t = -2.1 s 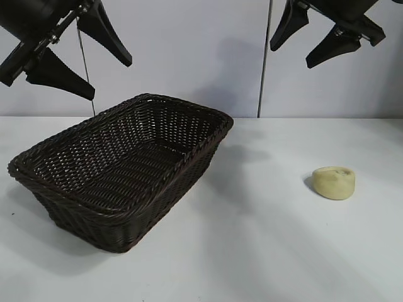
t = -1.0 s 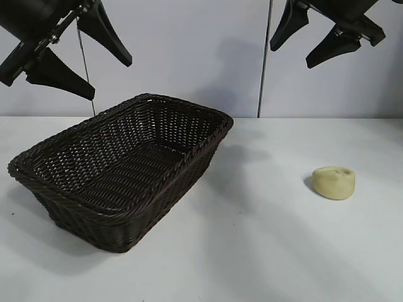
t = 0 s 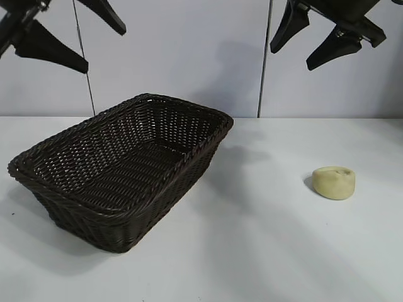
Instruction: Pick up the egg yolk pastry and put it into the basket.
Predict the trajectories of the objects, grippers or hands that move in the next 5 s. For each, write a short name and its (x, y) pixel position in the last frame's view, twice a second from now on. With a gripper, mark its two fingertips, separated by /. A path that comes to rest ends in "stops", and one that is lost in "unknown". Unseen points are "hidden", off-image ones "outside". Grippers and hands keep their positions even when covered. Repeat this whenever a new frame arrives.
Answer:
dark wicker basket: (121, 170) (121, 170) (121, 170) (121, 170) (121, 170) (121, 170) (133, 171) (143, 166) (151, 151) (176, 139) (185, 140)
left gripper: (86, 71)/(124, 33) (44, 15)/(80, 1) (0, 167)/(36, 130) (17, 195)/(59, 155) (35, 223)/(81, 181) (59, 230)/(88, 197) (71, 222)/(83, 204) (64, 203)/(73, 191) (59, 175)/(68, 165) (74, 147)/(84, 142) (91, 134)/(99, 130)

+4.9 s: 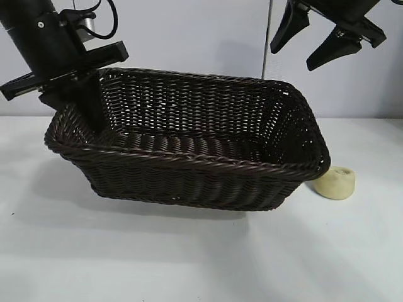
dark wicker basket: (188, 140) (178, 139) (179, 150) (181, 161) (183, 172) stops
left gripper: (92, 135)/(100, 131) (89, 133)/(97, 130) (92, 146)/(100, 143) (95, 159)/(103, 156) (98, 172)/(106, 169) (85, 136)/(107, 125) (71, 100)/(108, 81) (70, 81)/(115, 57) (84, 84)/(129, 58) (98, 87)/(144, 59) (99, 88)/(145, 60)
right gripper: (273, 53)/(309, 70) (273, 53)/(309, 70) (273, 53)/(309, 70) (273, 53)/(309, 70) (273, 53)/(309, 70) (273, 53)/(309, 70) (273, 53)/(309, 70) (273, 53)/(309, 70) (273, 53)/(309, 70) (273, 53)/(309, 70) (293, 67)/(332, 82)

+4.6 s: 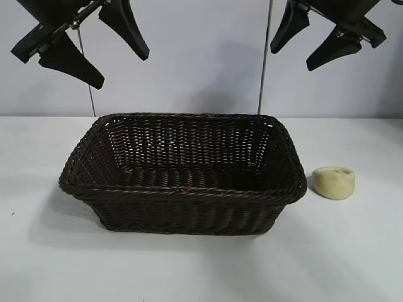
pale yellow egg yolk pastry: (334, 182) (334, 182) (334, 182) (334, 182) (334, 182) (335, 182) (339, 179) (336, 133) (311, 104) (274, 99) (236, 93)
right gripper: (273, 53)/(309, 70) (296, 69)/(335, 84) (320, 85)/(361, 98) (332, 111)/(374, 122) (330, 149)/(372, 159) (331, 180)/(369, 187) (345, 179)/(360, 179) (343, 133)/(355, 131) (317, 103)/(329, 102) (279, 97)/(291, 96) (242, 91)/(253, 91)

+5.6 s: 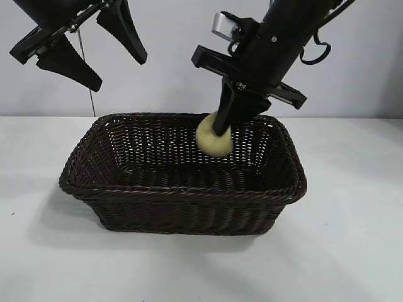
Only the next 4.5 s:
pale yellow egg yolk pastry: (214, 135) (215, 164) (219, 176) stops
right gripper: (217, 135)/(227, 131) (211, 147)/(228, 150) (200, 127)/(230, 137) (197, 88)/(236, 103) (221, 68)/(261, 85) (244, 78)/(284, 88) (262, 85)/(302, 96) (277, 88)/(316, 101) (277, 75)/(316, 88) (277, 74)/(316, 87)

